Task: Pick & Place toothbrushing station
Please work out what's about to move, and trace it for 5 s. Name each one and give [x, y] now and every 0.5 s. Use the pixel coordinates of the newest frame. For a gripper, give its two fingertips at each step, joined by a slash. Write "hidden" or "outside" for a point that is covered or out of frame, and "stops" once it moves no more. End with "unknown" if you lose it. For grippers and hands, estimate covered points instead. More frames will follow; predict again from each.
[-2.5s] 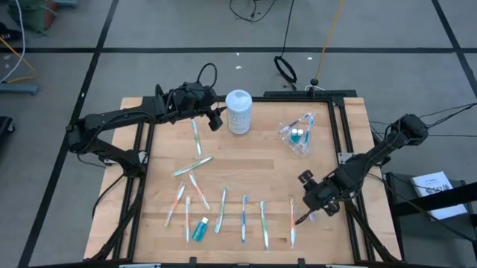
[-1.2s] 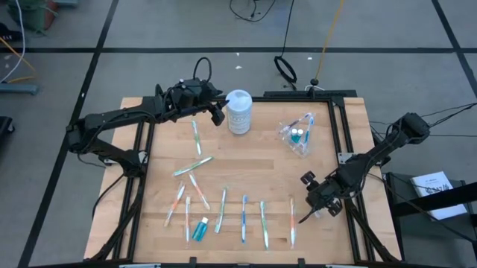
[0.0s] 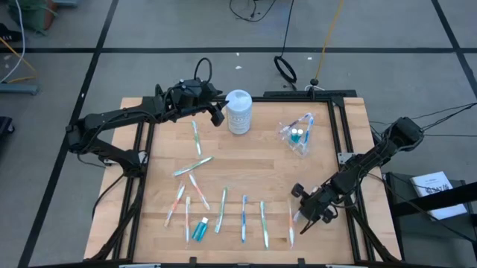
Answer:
purple wrapped toothbrush: [306, 204] [298, 192] [297, 176] [301, 159] [305, 141] [306, 136] stops
robot's left gripper: [223, 92]/[228, 101] [223, 92]/[228, 101] [223, 92]/[228, 102] [223, 92]/[228, 102] [223, 92]/[228, 102] [223, 92]/[228, 102] [222, 95]/[227, 104] [213, 108]/[219, 116] [198, 118]/[206, 123] [188, 126]/[197, 127] [191, 132]/[200, 132]
robot's right gripper: [301, 207]/[301, 207] [294, 199]/[294, 199] [295, 150]/[295, 150] [308, 128]/[308, 128] [313, 129]/[313, 129] [309, 130]/[311, 129] [306, 131]/[310, 129] [305, 130]/[310, 127] stops

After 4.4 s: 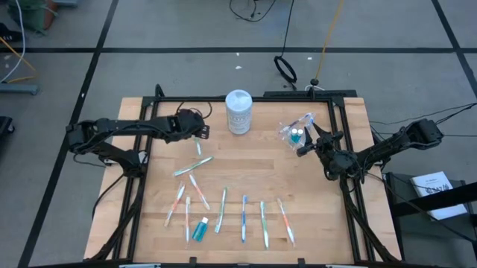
green wrapped toothbrush: [196, 137] [196, 137] [198, 138] [200, 139] [236, 136] [271, 136] [282, 130] [286, 145] [287, 142] [288, 143] [289, 134]
robot's left gripper: [190, 127]/[199, 128] [191, 131]/[200, 131] [193, 132]/[197, 132] [206, 131]/[206, 131] [239, 134]/[239, 134] [271, 135]/[271, 135] [282, 128]/[282, 128] [285, 145]/[285, 145] [283, 140]/[283, 140] [278, 136]/[279, 141] [251, 121]/[255, 130]
robot's right gripper: [305, 127]/[312, 124] [305, 127]/[312, 124] [305, 127]/[312, 124] [305, 127]/[312, 124] [305, 127]/[312, 124] [305, 127]/[312, 124] [290, 139]/[295, 133] [283, 146]/[286, 139] [285, 143]/[286, 140] [285, 143]/[285, 142] [282, 129]/[282, 128]

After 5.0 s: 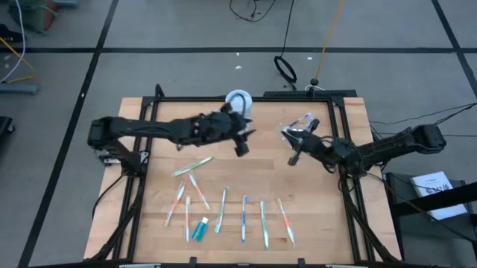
orange wrapped toothbrush: [200, 191] [200, 191] [200, 191] [200, 191] [200, 191] [200, 191] [199, 192] [213, 191] [235, 169] [254, 148] [255, 146]
robot's left gripper: [251, 121]/[255, 130] [243, 123]/[247, 131] [225, 132]/[229, 140] [205, 145]/[207, 153] [200, 172]/[199, 181] [203, 189]/[198, 197] [200, 190]/[196, 195] [210, 192]/[209, 192] [249, 158]/[249, 159] [256, 148]/[256, 148] [256, 145]/[256, 145]
robot's right gripper: [282, 129]/[282, 128] [288, 115]/[288, 115] [291, 120]/[293, 119] [289, 122]/[295, 118] [285, 126]/[291, 120] [283, 131]/[289, 124] [283, 131]/[289, 125] [281, 133]/[287, 126] [273, 156]/[275, 147] [269, 155]/[271, 146] [262, 152]/[264, 143]

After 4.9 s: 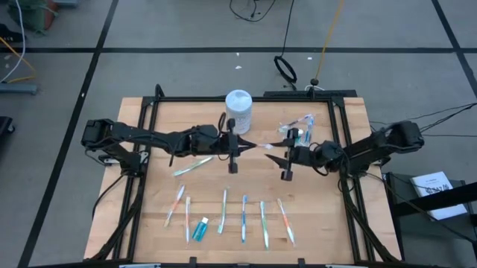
orange wrapped toothbrush: [255, 146] [254, 145] [260, 142] [278, 137] [296, 132] [303, 132] [303, 135] stops
robot's left gripper: [256, 145]/[256, 145] [255, 145]/[255, 145] [253, 143]/[253, 143] [251, 142]/[252, 147] [250, 142]/[251, 148] [250, 142]/[251, 148] [250, 142]/[251, 148] [245, 146]/[246, 152] [224, 164]/[225, 170] [206, 168]/[206, 173] [198, 157]/[196, 162]
robot's right gripper: [266, 153]/[268, 144] [256, 150]/[257, 143] [256, 145]/[257, 145] [266, 135]/[266, 134] [297, 125]/[297, 125] [305, 137]/[305, 137] [316, 130]/[316, 130] [308, 138]/[309, 137] [303, 148]/[305, 145] [299, 146]/[302, 142] [297, 143]/[299, 138]

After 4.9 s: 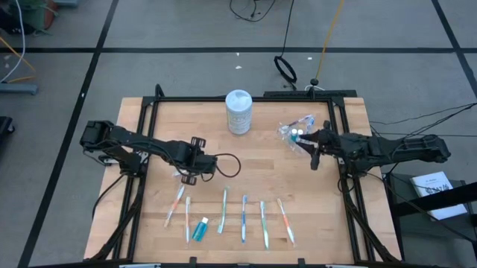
orange wrapped toothbrush: [174, 205] [174, 205] [174, 205] [174, 205] [175, 205] [178, 204] [180, 203] [181, 202] [181, 201] [185, 194] [219, 167]
orange and white toothbrush: [188, 220] [188, 220] [188, 220] [188, 220] [188, 220] [188, 220] [188, 220] [189, 220] [189, 220] [197, 218] [199, 218]
robot's left gripper: [199, 158]/[197, 163] [198, 157]/[196, 162] [198, 157]/[196, 162] [198, 158]/[196, 162] [192, 179]/[188, 181] [178, 192]/[173, 193] [186, 195]/[182, 195] [182, 201]/[177, 201] [185, 198]/[180, 199] [187, 193]/[186, 193] [224, 172]/[224, 172]
robot's right gripper: [296, 142]/[298, 137] [301, 146]/[303, 141] [304, 134]/[309, 128] [297, 127]/[302, 121] [290, 132]/[294, 125] stops

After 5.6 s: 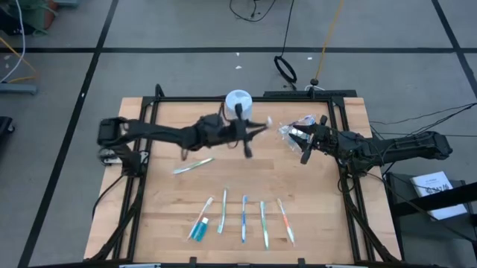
orange wrapped toothbrush: [268, 127] [272, 121] [277, 115] [281, 110] [282, 109] [285, 118] [283, 113] [284, 115] stops
robot's left gripper: [269, 126]/[269, 126] [280, 112]/[280, 112] [286, 114]/[286, 114] [282, 108]/[282, 108] [283, 109]/[283, 110] [286, 117]/[286, 118] [285, 113]/[285, 113] [284, 116]/[285, 117] [285, 112]/[285, 113] [288, 124]/[288, 124] [285, 114]/[285, 115]
robot's right gripper: [290, 133]/[293, 126] [290, 133]/[293, 126] [290, 133]/[293, 126] [290, 132]/[294, 125] [290, 133]/[294, 125] [290, 133]/[294, 125] [290, 133]/[294, 125] [290, 133]/[294, 125] [290, 132]/[293, 125] [283, 119]/[288, 113] [287, 112]/[287, 112]

